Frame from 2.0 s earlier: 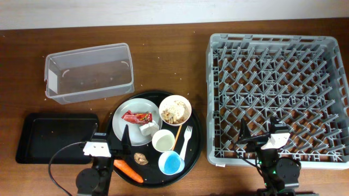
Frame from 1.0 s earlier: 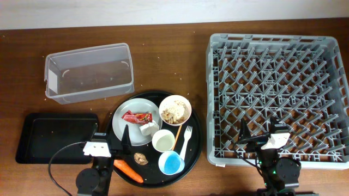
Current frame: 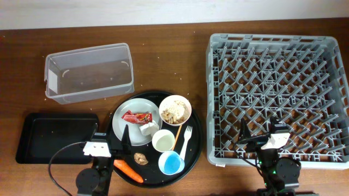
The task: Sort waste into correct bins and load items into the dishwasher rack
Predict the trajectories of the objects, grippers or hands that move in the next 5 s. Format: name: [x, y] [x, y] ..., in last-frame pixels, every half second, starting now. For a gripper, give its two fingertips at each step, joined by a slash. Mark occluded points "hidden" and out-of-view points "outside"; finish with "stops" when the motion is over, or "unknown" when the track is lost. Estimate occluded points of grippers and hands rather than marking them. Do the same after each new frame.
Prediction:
red snack wrapper: [137, 117] [137, 117] [137, 117] [137, 117] [137, 117] [138, 117] [140, 117] [136, 111] [110, 78] stops
robot's left gripper: [97, 124]/[126, 125] [97, 124]/[126, 125] [97, 124]/[126, 125] [96, 124]/[126, 125] [94, 126]/[124, 127] [102, 108]/[131, 109] [121, 111]/[136, 111] [127, 99]/[127, 99] [77, 61]/[103, 59] [125, 109]/[146, 109] [139, 121]/[154, 122]
robot's right gripper: [243, 119]/[270, 118] [243, 119]/[270, 118] [243, 119]/[270, 118] [241, 120]/[268, 117] [242, 120]/[269, 118] [237, 111]/[264, 115] [234, 116]/[260, 120] stops

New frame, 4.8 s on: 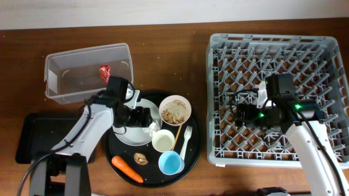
crumpled white napkin: [151, 127] [151, 127] [151, 127] hidden [136, 117] hidden hidden [98, 83] hidden hidden [121, 94]
clear plastic bin: [89, 73] [89, 73] [89, 73] [89, 73] [89, 73] [89, 73] [89, 73] [89, 73] [89, 73] [89, 77] [87, 82]
robot's left gripper: [133, 121]/[152, 121] [150, 123]/[152, 124] [140, 104]/[140, 104] [139, 118]/[153, 118] [151, 130]/[151, 130] [108, 66]/[112, 65] [96, 71]/[116, 67] [92, 68]/[106, 65] [96, 71]/[121, 69] [115, 89]/[136, 89] [113, 86]/[134, 86]

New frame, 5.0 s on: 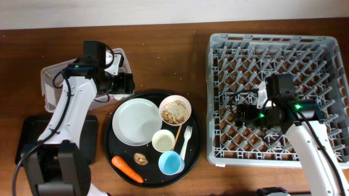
blue cup: [171, 163] [171, 163] [171, 163] [171, 163] [171, 163] [172, 166] [174, 165] [187, 128] [195, 95] [196, 95] [205, 102]
robot's left gripper: [113, 86]/[134, 86] [137, 115]/[153, 116] [147, 135]/[163, 139] [147, 149]/[164, 153] [156, 163]/[170, 167] [164, 161]/[172, 164] [166, 164]/[166, 164] [175, 140]/[175, 140] [178, 85]/[178, 85] [183, 94]/[183, 94] [198, 100]/[198, 100]
robot's right gripper: [235, 119]/[261, 123] [235, 120]/[261, 124] [235, 123]/[262, 127] [235, 124]/[262, 128] [235, 124]/[262, 128] [235, 124]/[262, 128] [235, 124]/[262, 128] [234, 125]/[260, 128] [223, 100]/[233, 94] [219, 107]/[221, 96] [215, 111]/[216, 98]

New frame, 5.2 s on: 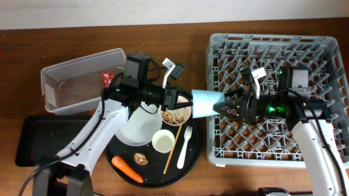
blue cup: [208, 103] [206, 103] [200, 102] [225, 96] [311, 112] [319, 130] stops
white cup: [163, 140] [163, 140] [163, 140] [163, 140] [163, 140] [163, 140] [163, 140] [163, 140] [163, 141] [164, 135] [170, 118]
robot's left gripper: [198, 101]/[198, 101] [197, 99]/[197, 99] [193, 94]/[198, 98] [154, 96]/[163, 96] [112, 113]/[124, 110] [111, 113]/[123, 111] [119, 108]/[132, 106] [155, 128]/[167, 132] [149, 141]/[160, 144] [156, 141]/[156, 141] [166, 94]/[166, 94]
robot's right gripper: [215, 108]/[216, 100] [212, 109]/[214, 101] [210, 109]/[212, 102] [233, 101]/[241, 99] [317, 107]/[331, 116] [323, 122]/[336, 135] [306, 105]/[328, 127] [262, 101]/[286, 112] [262, 101]/[286, 111] [262, 101]/[286, 111] [247, 99]/[263, 102]

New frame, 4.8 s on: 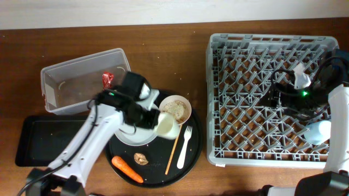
white cup: [166, 126] [176, 107] [183, 97] [185, 99] [190, 96] [190, 94] [188, 91] [192, 89] [265, 73] [300, 89] [325, 103]
robot's left gripper: [158, 122]/[158, 122] [171, 91]/[171, 91] [172, 92]/[172, 92] [180, 98]/[180, 98] [181, 91]/[181, 91] [180, 90]/[180, 90] [179, 90]/[179, 90] [171, 88]/[174, 89] [147, 98]/[152, 97] [144, 100]/[150, 100] [144, 100]/[149, 100]
robot's right gripper: [259, 103]/[282, 112] [214, 104]/[223, 96] [192, 113]/[194, 99] [190, 110]/[191, 97] [187, 114]/[187, 100] [193, 107]/[196, 95] [194, 105]/[195, 96] [199, 101]/[202, 94] [267, 86]/[280, 87] [324, 96]/[338, 105] [318, 102]/[330, 112]

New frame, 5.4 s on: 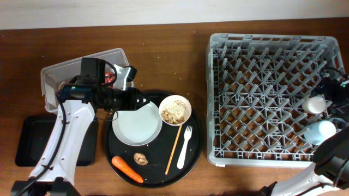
robot's left gripper: [144, 100]/[149, 100] [144, 100]/[149, 100] [143, 100]/[149, 100] [143, 100]/[149, 100] [143, 101]/[149, 101] [143, 101]/[149, 101] [143, 101]/[149, 101] [143, 101]/[149, 101] [143, 101]/[149, 101] [134, 105]/[145, 104] [131, 109]/[143, 110]
robot's right gripper: [310, 97]/[332, 115] [311, 99]/[323, 111] [316, 91]/[325, 100] [310, 89]/[325, 103] [308, 100]/[324, 115] [303, 103]/[318, 115] [308, 99]/[324, 114] [309, 106]/[320, 117] [309, 95]/[323, 109] [270, 87]/[287, 92] [228, 106]/[251, 103]

